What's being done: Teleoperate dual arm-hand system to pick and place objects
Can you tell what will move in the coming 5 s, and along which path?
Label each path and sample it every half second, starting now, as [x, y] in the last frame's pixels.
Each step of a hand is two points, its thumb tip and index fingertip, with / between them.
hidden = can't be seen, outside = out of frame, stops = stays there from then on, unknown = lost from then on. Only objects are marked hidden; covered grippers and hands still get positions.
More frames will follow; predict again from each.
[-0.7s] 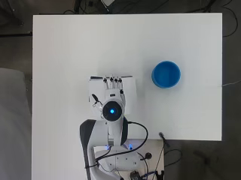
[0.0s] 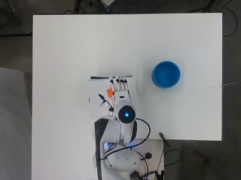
orange cube: [111, 93] [111, 93] [110, 94] [131, 81] [157, 64] [161, 71] [165, 77] [166, 74] [166, 72] hidden [169, 79]
five-fingered robot hand: [99, 94]/[111, 76] [101, 94]/[112, 77] [104, 94]/[109, 83] [125, 79]/[130, 71] [151, 61]/[158, 55] [155, 68]/[162, 64] [159, 73]/[166, 70] [160, 70]/[169, 65] [157, 65]/[172, 55] [153, 60]/[171, 49] [123, 75]/[140, 59]

